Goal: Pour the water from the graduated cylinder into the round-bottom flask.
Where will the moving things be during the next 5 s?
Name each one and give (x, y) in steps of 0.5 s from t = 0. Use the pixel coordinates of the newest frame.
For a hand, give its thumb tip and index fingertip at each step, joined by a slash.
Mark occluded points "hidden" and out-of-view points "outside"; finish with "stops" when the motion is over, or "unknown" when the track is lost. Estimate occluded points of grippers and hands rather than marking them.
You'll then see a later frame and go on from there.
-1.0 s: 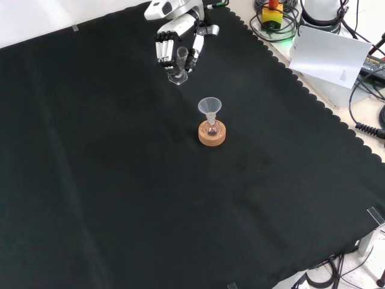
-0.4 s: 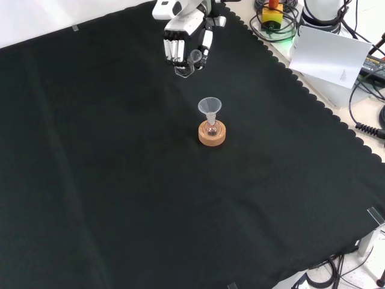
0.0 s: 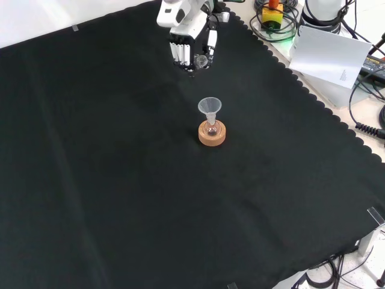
clear graduated cylinder: (196, 61) (206, 63) (208, 64) (205, 64) (207, 68) (209, 71) (210, 74) (210, 76) stops
white five-fingered robot hand: (206, 65)/(192, 69) (217, 64)/(204, 74) (219, 66)/(206, 78) (217, 70)/(203, 81) (219, 71)/(205, 82) (221, 72)/(207, 84) (221, 73)/(208, 87) (220, 74)/(206, 88) stops

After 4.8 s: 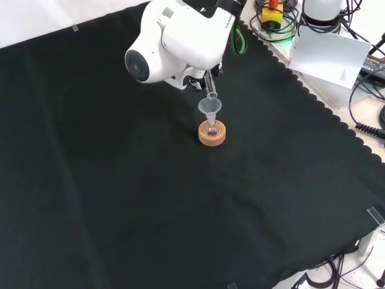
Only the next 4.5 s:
clear graduated cylinder: (208, 76) (208, 76) (208, 76) (209, 76) (209, 76) (208, 76) (207, 74) (205, 72) (203, 67) (201, 63)
white five-fingered robot hand: (218, 73)/(204, 87) (218, 72)/(204, 87) (218, 71)/(204, 85) (218, 71)/(204, 84) (218, 70)/(205, 84) (218, 70)/(204, 84) (217, 70)/(203, 84) (216, 69)/(202, 83) (215, 68)/(201, 80) (214, 67)/(199, 78)

